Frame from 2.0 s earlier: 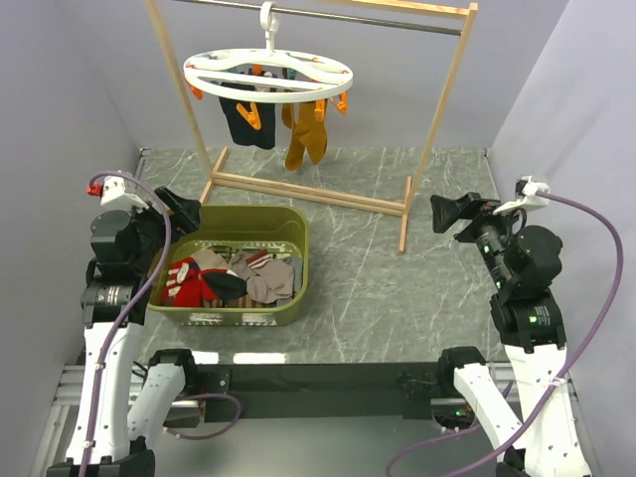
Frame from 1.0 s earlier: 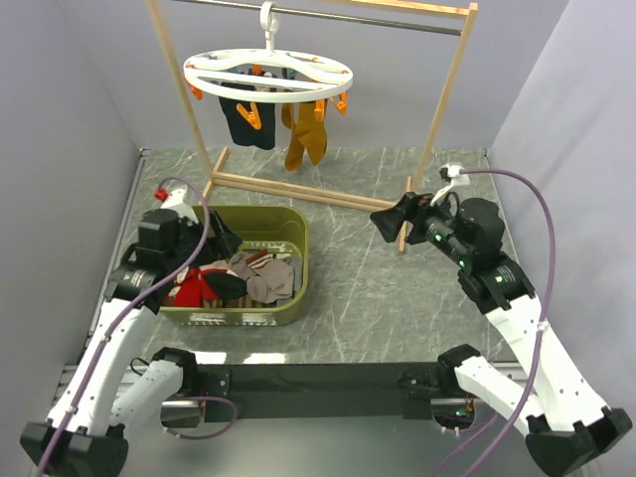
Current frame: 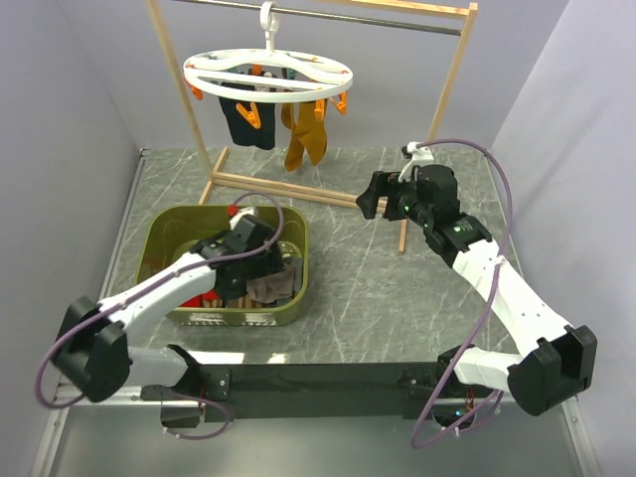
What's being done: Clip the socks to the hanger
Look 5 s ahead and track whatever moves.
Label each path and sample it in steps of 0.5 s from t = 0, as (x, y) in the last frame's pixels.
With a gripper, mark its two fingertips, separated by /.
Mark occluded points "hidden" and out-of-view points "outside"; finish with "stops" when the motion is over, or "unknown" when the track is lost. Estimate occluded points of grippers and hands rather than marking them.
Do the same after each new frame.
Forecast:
taupe sock with red striped cuff: (269, 277) (269, 277) (269, 277) (269, 277) (266, 272) (260, 264) (251, 260) (243, 258) (245, 258) (262, 257) (263, 256)
robot's left gripper: (251, 273)/(280, 266) (241, 267)/(267, 257) (238, 262)/(260, 252) (247, 266)/(263, 260) (252, 254)/(252, 254) (238, 234)/(238, 234) (243, 232)/(243, 232) (244, 231)/(244, 231) (233, 230)/(248, 233) (235, 232)/(260, 242) (253, 226)/(266, 237)
robot's right gripper: (358, 200)/(388, 197) (362, 201)/(392, 197) (365, 201)/(395, 198) (366, 202)/(397, 200) (371, 199)/(402, 197) (339, 209)/(367, 201) (276, 235)/(295, 211) (251, 235)/(260, 219) (254, 225)/(254, 225) (266, 221)/(266, 221) (268, 229)/(268, 229)

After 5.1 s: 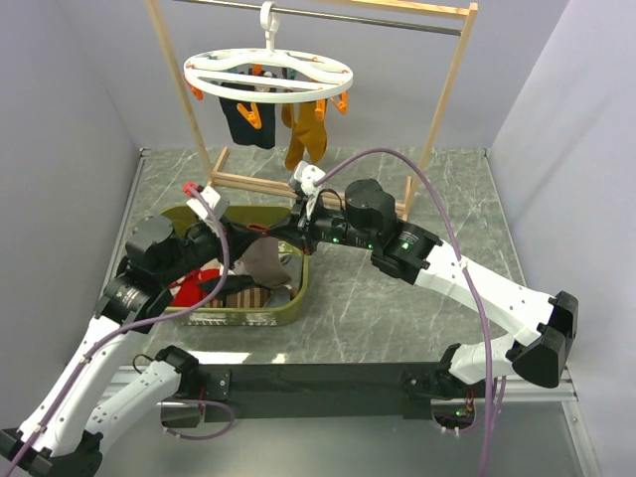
orange clothes clip: (320, 109) (320, 109) (320, 109) (320, 109) (320, 108) (322, 106) (324, 102) (321, 103) (320, 103) (324, 98) (333, 98)
robot's right gripper: (269, 230)/(269, 230) (285, 204)/(309, 187) (317, 164)/(343, 147) (320, 139)/(342, 114) (314, 127)/(334, 101) (312, 122)/(330, 95) (311, 115)/(326, 94) (313, 111)/(325, 94) (313, 110)/(322, 96) (310, 105)/(316, 97) (308, 112)/(323, 91)

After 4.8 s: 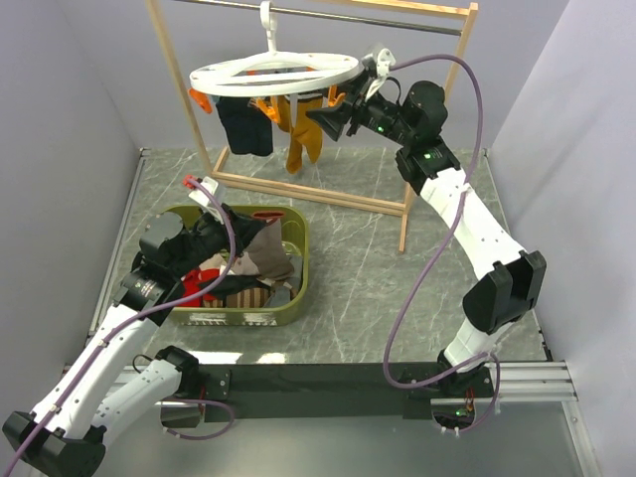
taupe sock with red striped cuff: (268, 247) (269, 248) (269, 248) (271, 243) (280, 215) (297, 196) (309, 181) (315, 180) (318, 181) (320, 180) (321, 176)
orange clothes clip: (334, 96) (331, 101) (325, 105) (324, 110) (321, 115) (317, 122) (316, 121) (317, 120) stops
robot's left gripper: (264, 220)/(264, 220) (265, 221)/(265, 221) (266, 222)/(266, 222) (268, 221)/(268, 221) (278, 191)/(278, 191) (299, 173)/(299, 173) (306, 152)/(306, 152) (311, 153)/(311, 153) (317, 156)/(317, 156) (318, 153)/(318, 153) (317, 146)/(317, 146)
robot's right gripper: (307, 111)/(321, 91) (311, 111)/(324, 94) (315, 106)/(322, 97) (315, 104)/(321, 98) (312, 112)/(318, 108) (308, 119)/(313, 114) (308, 119)/(312, 115) (309, 118)/(314, 113) stops

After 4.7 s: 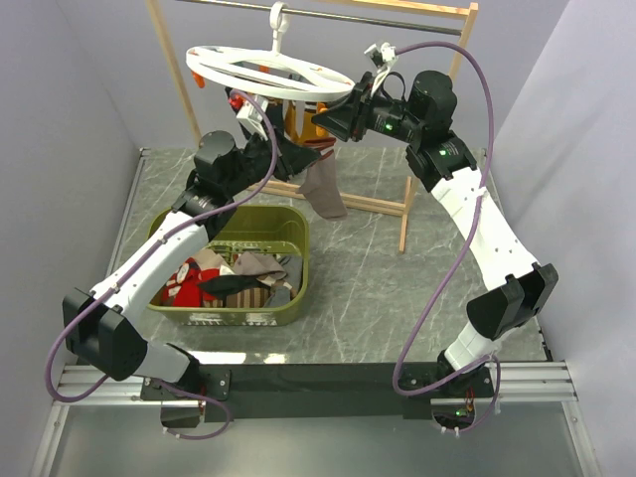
orange clothes clip: (321, 119) (322, 119) (321, 121) (320, 123) (319, 124) (317, 125) (315, 126) (314, 126) (312, 126) stops
robot's right gripper: (312, 118)/(317, 112) (313, 119)/(318, 113) (314, 118)/(319, 113) (311, 122)/(316, 116) (311, 121)/(316, 115) (307, 122)/(312, 115) (306, 124)/(310, 117) (304, 124)/(307, 117) (302, 126)/(305, 119) (298, 131)/(304, 117) (299, 126)/(305, 113)

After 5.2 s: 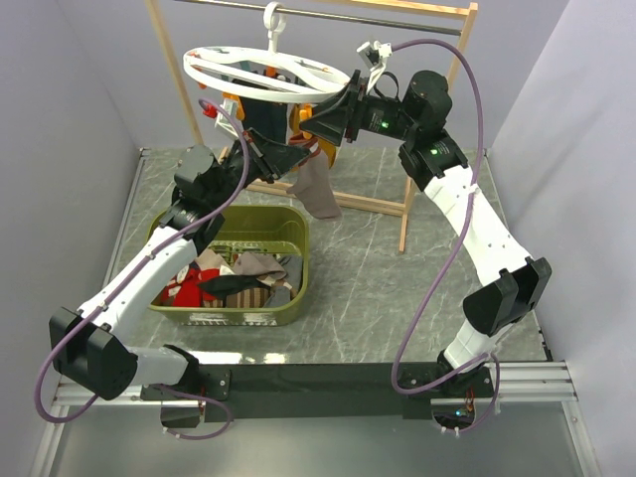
taupe sock with red striped cuff: (313, 178) (312, 176) (311, 175) (306, 173) (309, 180) (301, 171) (305, 173) (309, 177) stops

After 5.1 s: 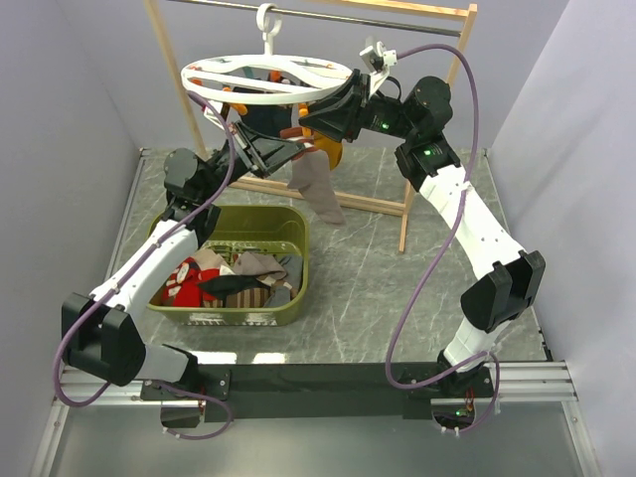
taupe sock with red striped cuff: (312, 176) (308, 173) (305, 176) (298, 177) (292, 172) (292, 173) (293, 174) (293, 174) (292, 172) (287, 167) (294, 160)
orange clothes clip: (305, 122) (304, 122) (301, 120) (297, 124) (291, 121) (288, 122) (289, 122) (288, 122) (288, 121) (297, 116) (289, 123)
robot's left gripper: (303, 144)/(303, 144) (300, 142)/(300, 142) (298, 146)/(298, 146) (291, 146)/(291, 146) (288, 145)/(288, 145) (287, 145)/(287, 145) (287, 144)/(287, 144) (287, 144)/(287, 144) (285, 143)/(285, 143) (280, 142)/(282, 141) (244, 163)/(264, 169)
robot's right gripper: (299, 120)/(300, 112) (299, 120)/(300, 112) (299, 125)/(304, 109) (320, 129)/(333, 118) (319, 133)/(339, 119) (305, 127)/(329, 112) (305, 118)/(331, 108) (296, 117)/(324, 109) (304, 109)/(316, 107) (311, 106)/(322, 103) (301, 122)/(310, 119)

